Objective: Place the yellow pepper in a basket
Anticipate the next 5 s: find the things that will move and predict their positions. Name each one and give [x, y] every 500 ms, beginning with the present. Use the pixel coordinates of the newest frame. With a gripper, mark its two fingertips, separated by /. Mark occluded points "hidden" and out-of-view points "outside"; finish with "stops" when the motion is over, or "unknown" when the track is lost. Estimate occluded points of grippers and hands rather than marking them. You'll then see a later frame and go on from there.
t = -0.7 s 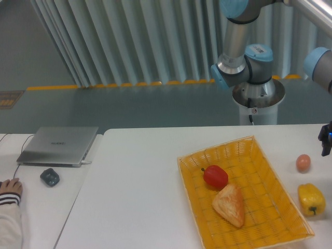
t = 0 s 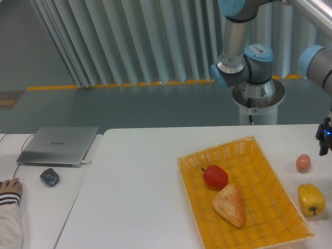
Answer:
yellow bell pepper: [311, 199] [311, 199] [311, 199] [311, 199] [311, 199] [311, 199] [311, 199] [315, 196] [322, 189] [299, 162] [253, 148]
gripper: outside/[326, 156] outside/[319, 159] outside/[304, 166] outside/[299, 181] outside/[300, 187] [330, 200]/[298, 194] [330, 201]/[298, 195] [327, 203]/[302, 198] [331, 195]/[320, 193] [312, 167]/[300, 164] [251, 145]/[242, 141]

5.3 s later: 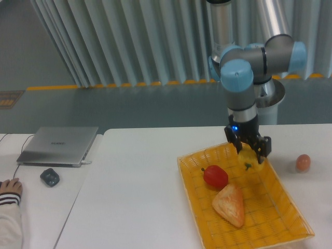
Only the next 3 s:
yellow bell pepper: [250, 158] [251, 166] [252, 175] [252, 182] stops
gripper: [256, 159]/[247, 156] [273, 178]/[262, 174] [283, 181]/[256, 171] [300, 174]/[270, 165] outside/[316, 139] outside outside

